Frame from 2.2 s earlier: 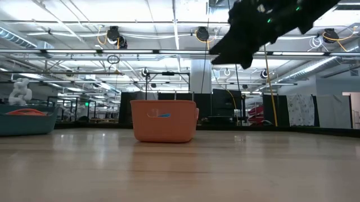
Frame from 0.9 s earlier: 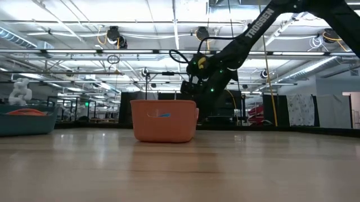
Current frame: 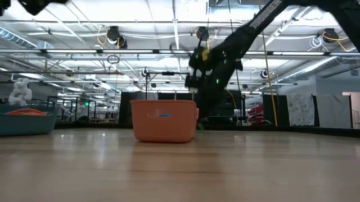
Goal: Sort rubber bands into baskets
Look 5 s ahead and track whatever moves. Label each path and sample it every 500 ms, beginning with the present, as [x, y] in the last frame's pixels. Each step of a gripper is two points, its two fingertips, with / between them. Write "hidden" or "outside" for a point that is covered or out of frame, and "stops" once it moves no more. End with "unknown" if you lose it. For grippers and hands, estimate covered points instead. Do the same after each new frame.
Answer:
green rubber band: [195, 128] [186, 86] [182, 74] [179, 69] [150, 62] [82, 54] [15, 46] hidden hidden hidden hidden
robot's left gripper: outside [116, 34]/[113, 26] [167, 59]/[169, 49] [178, 66]/[180, 56] [179, 63]/[180, 60] [174, 34]/[174, 34] [29, 15]/[28, 15] outside outside outside [22, 29]/[8, 16]
robot's right gripper: [194, 127]/[194, 127] [188, 79]/[188, 79] [184, 59]/[184, 59] [182, 55]/[182, 55] [181, 53]/[181, 53] [191, 44]/[187, 50] [228, 11]/[221, 24] [238, 1]/[228, 15] [242, 4]/[231, 18] [245, 6]/[234, 20] outside

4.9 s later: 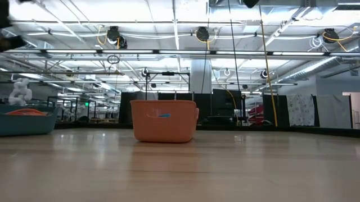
robot's left gripper: outside outside [82, 8]/[78, 3] [75, 8]/[71, 2] [83, 27]/[79, 22] [87, 36]/[83, 32] [88, 43]/[85, 38] stops
robot's right gripper: outside outside [270, 5]/[264, 15] [267, 46]/[264, 53] [267, 60]/[263, 66] [268, 61]/[264, 66] [270, 73]/[265, 76] stops

